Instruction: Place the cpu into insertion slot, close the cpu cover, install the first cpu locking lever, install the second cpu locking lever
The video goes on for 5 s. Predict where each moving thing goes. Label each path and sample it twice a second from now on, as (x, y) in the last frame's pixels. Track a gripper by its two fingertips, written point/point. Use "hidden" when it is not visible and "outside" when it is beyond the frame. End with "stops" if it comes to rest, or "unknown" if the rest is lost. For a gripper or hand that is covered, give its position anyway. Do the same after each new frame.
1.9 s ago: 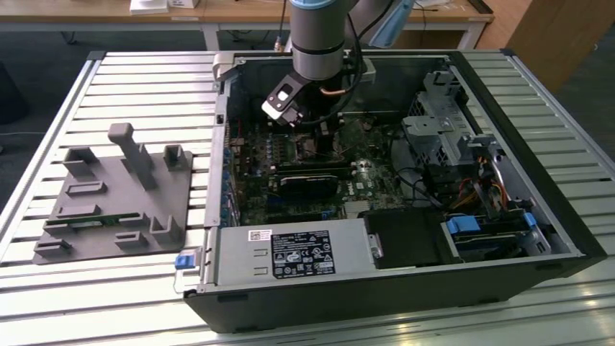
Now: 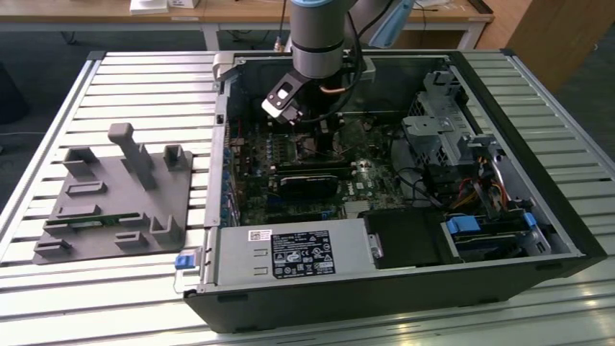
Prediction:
gripper: (320, 162)/(316, 143) (320, 162)/(316, 143) (321, 159)/(316, 140) (321, 156)/(317, 140) (320, 153)/(318, 144) (318, 147)/(318, 146) (318, 145)/(318, 145) (319, 144)/(319, 144) (319, 142)/(319, 142) (319, 138)/(319, 138) (320, 132)/(320, 132)

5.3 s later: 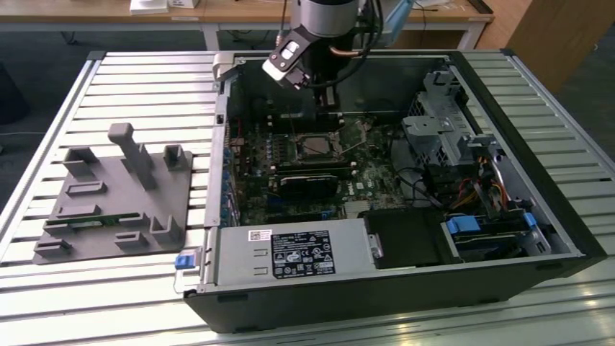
gripper: (320, 127)/(320, 127) (321, 123)/(321, 123) (322, 126)/(322, 126) (329, 127)/(329, 127) (335, 127)/(335, 127) (337, 127)/(337, 127) (337, 127)/(337, 127) (338, 127)/(338, 127) (339, 127)/(339, 127) stops

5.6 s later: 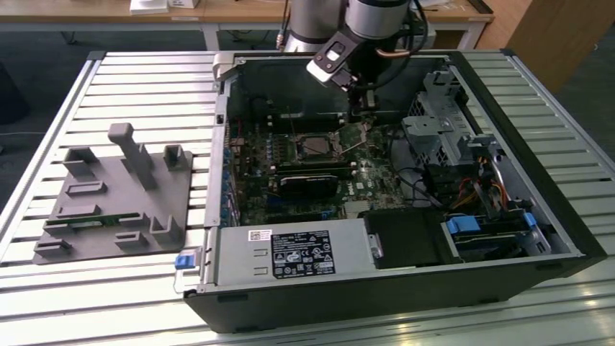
gripper: (352, 128)/(352, 127) (356, 128)/(356, 128) (362, 130)/(362, 129) (366, 130)/(366, 130) (368, 132)/(368, 131) (370, 132)/(370, 132) (374, 133)/(374, 133) (374, 134)/(374, 134) stops

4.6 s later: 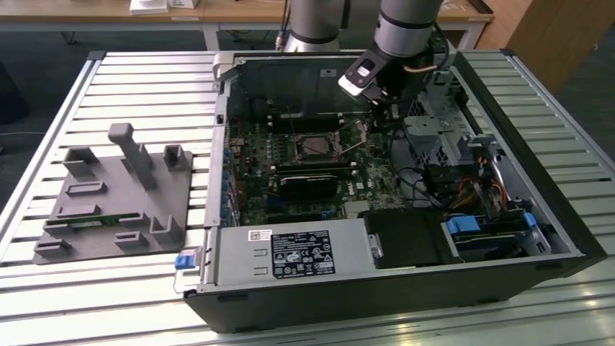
metal CPU socket cover: (351, 136) (350, 136) (349, 135) (347, 134) (344, 132) (341, 132) (340, 131) stops
gripper: (373, 137)/(373, 137) (371, 137)/(371, 137) (369, 135)/(369, 135) (363, 135)/(363, 135) (357, 135)/(357, 135) (353, 136)/(353, 135) (352, 136)/(352, 135) (350, 136)/(349, 136) (348, 136)/(348, 136) stops

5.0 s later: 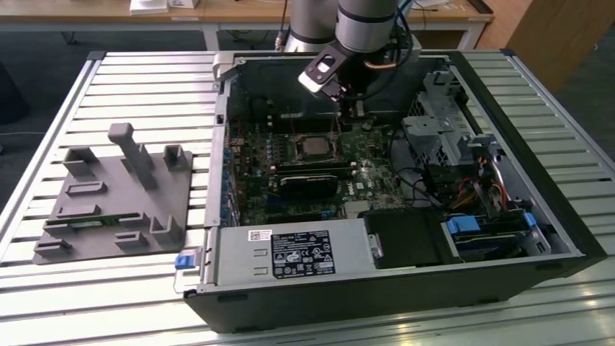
metal CPU socket cover: (335, 130) (323, 139) (316, 144) stops
gripper: (344, 136)/(344, 136) (342, 136)/(342, 136) (341, 136)/(341, 136) (339, 137)/(339, 137) (336, 139)/(336, 139) (332, 143)/(332, 143) (325, 144)/(325, 144) (320, 147)/(319, 147) (314, 149)/(314, 149) (309, 150)/(309, 150) (307, 152)/(307, 151)

